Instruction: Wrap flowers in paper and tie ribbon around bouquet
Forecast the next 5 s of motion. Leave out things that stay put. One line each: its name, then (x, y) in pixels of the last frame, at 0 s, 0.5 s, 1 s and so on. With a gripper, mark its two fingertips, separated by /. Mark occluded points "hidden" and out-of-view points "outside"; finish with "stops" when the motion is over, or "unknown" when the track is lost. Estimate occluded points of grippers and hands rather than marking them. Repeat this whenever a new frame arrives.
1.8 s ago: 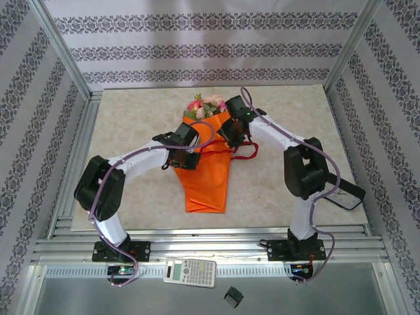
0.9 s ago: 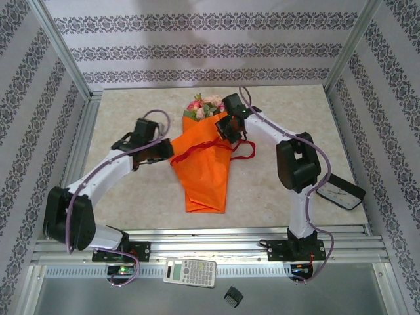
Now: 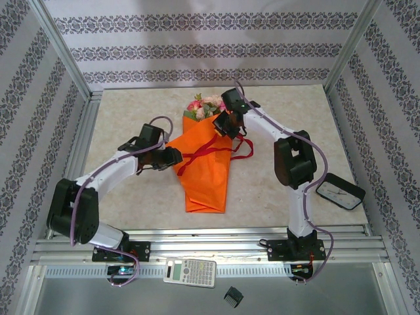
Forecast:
red ribbon: (214, 150) (214, 150) (215, 151) (212, 155) (207, 155) (203, 156) (200, 154) (199, 150) (198, 154) stops
robot's left gripper: (175, 162)/(181, 160) (179, 164)/(189, 166) (188, 167)/(188, 167) (183, 166)/(183, 166) (167, 169)/(167, 168) (153, 166)/(153, 166) (152, 164)/(152, 164) (136, 148)/(136, 148) (128, 168)/(131, 162) (158, 171)/(161, 159) (176, 168)/(176, 157)
robot's right gripper: (219, 132)/(219, 132) (218, 135)/(218, 135) (218, 138)/(218, 138) (213, 144)/(213, 144) (236, 133)/(240, 139) (240, 141)/(247, 146) (237, 147)/(237, 147) (261, 130)/(262, 130) (269, 141)/(269, 141) stops

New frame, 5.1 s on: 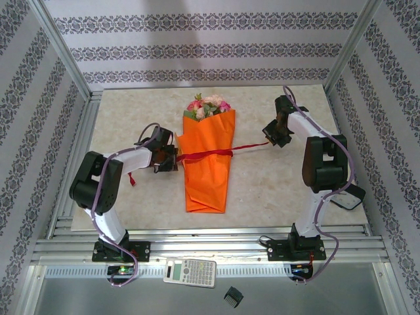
flower bouquet in orange paper: (207, 153) (208, 153) (208, 153) (208, 153) (209, 151) (210, 151) (211, 151) (212, 151) (212, 151) (212, 151) (212, 141)
red ribbon: (201, 155) (205, 154) (205, 154) (205, 154) (203, 156) (207, 156) (211, 156) (213, 155) (214, 155) (215, 155) (211, 149)
robot's left gripper: (177, 166)/(177, 157) (183, 155)/(183, 155) (183, 156)/(183, 156) (180, 153)/(180, 153) (158, 156)/(158, 156) (165, 165)/(165, 154) (185, 164)/(186, 153) (189, 156)/(189, 151) (189, 153)/(189, 153) (189, 153)/(189, 153) (170, 148)/(170, 148)
robot's right gripper: (271, 141)/(271, 141) (267, 142)/(272, 148) (239, 148)/(243, 158) (245, 148)/(245, 148) (268, 146)/(268, 146) (266, 147)/(266, 147) (265, 147)/(266, 147) (265, 147)/(265, 148) (255, 149)/(259, 158) (237, 152)/(239, 158) (251, 146)/(252, 146)

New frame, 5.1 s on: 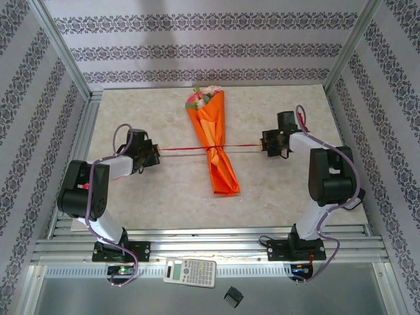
red ribbon: (210, 148) (211, 148) (212, 146) (212, 146) (214, 148) (218, 152) (223, 154) (228, 156) (234, 158) (237, 157) (238, 157)
robot's left gripper: (158, 149)/(158, 149) (152, 146)/(152, 146) (150, 143)/(150, 143) (149, 143)/(149, 143) (163, 133)/(163, 133) (189, 122)/(189, 122) (204, 127)/(204, 127) (209, 123)/(209, 123) (222, 123)/(222, 123) (218, 130)/(218, 130) (220, 138)/(220, 138)
robot's right gripper: (261, 145)/(261, 145) (267, 146)/(267, 146) (271, 145)/(271, 145) (274, 144)/(274, 144) (264, 143)/(264, 143) (254, 164)/(255, 164) (249, 168)/(250, 170) (252, 157)/(260, 165) (286, 138)/(293, 145) (282, 146)/(282, 146) (242, 88)/(242, 88)

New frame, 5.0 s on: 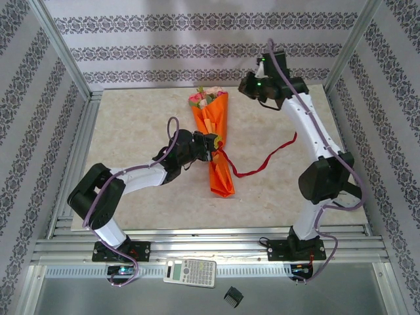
red ribbon: (238, 157) (238, 157) (238, 157) (236, 157) (222, 143) (199, 138) (190, 153) (190, 159) (191, 163) (190, 159) (190, 158)
robot's left gripper: (220, 138)/(220, 137) (220, 143)/(220, 143) (220, 145)/(220, 145) (221, 146)/(221, 146) (224, 150)/(224, 150) (223, 161)/(223, 161) (224, 169)/(225, 169) (226, 160)/(226, 160) (208, 132)/(208, 132) (197, 127)/(197, 127) (196, 124)/(196, 124)
robot's right gripper: (243, 88)/(243, 88) (280, 141)/(288, 148) (283, 142)/(289, 147) (285, 145)/(285, 145) (231, 93)/(231, 93) (162, 114)/(163, 114) (152, 156)/(154, 156) (184, 108)/(194, 110) (215, 148)/(222, 151) (183, 166)/(194, 171) (182, 164)/(188, 167)

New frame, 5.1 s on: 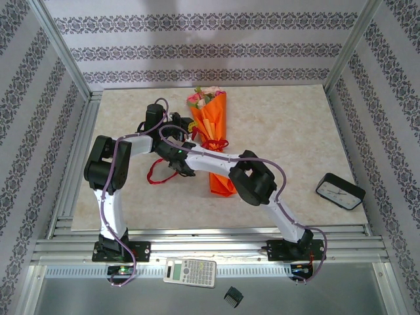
red ribbon: (190, 158) (194, 157) (198, 157) (202, 156) (203, 155) stops
robot's left gripper: (196, 123)/(196, 123) (195, 122)/(195, 122) (197, 122)/(197, 122) (196, 125)/(196, 124) (195, 127)/(195, 127) (196, 131)/(196, 131) (200, 139)/(200, 139) (199, 137)/(199, 137) (198, 140)/(198, 140) stops
robot's right gripper: (184, 164)/(186, 165) (181, 156)/(181, 156) (188, 166)/(188, 166) (220, 157)/(220, 157) (229, 149)/(229, 149) (237, 143)/(237, 143) (235, 147)/(238, 149) (224, 141)/(229, 145) (216, 143)/(219, 148) (213, 139)/(218, 149) (215, 144)/(217, 148)

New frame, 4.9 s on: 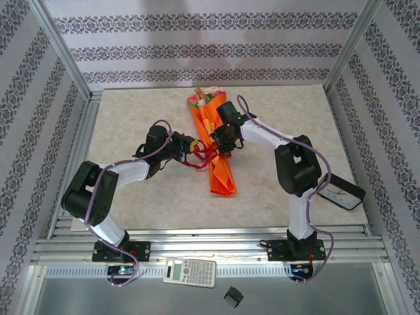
robot's left gripper: (197, 141)/(197, 141) (196, 144)/(196, 144) (188, 153)/(188, 146) (202, 149)/(201, 139) (207, 150)/(207, 141) (209, 150)/(209, 148) (209, 149)/(209, 149) (209, 149)/(209, 149) (209, 149)/(209, 149) (209, 148)/(209, 148) (210, 151)/(210, 144)
robot's right gripper: (214, 142)/(218, 150) (217, 146)/(217, 146) stops

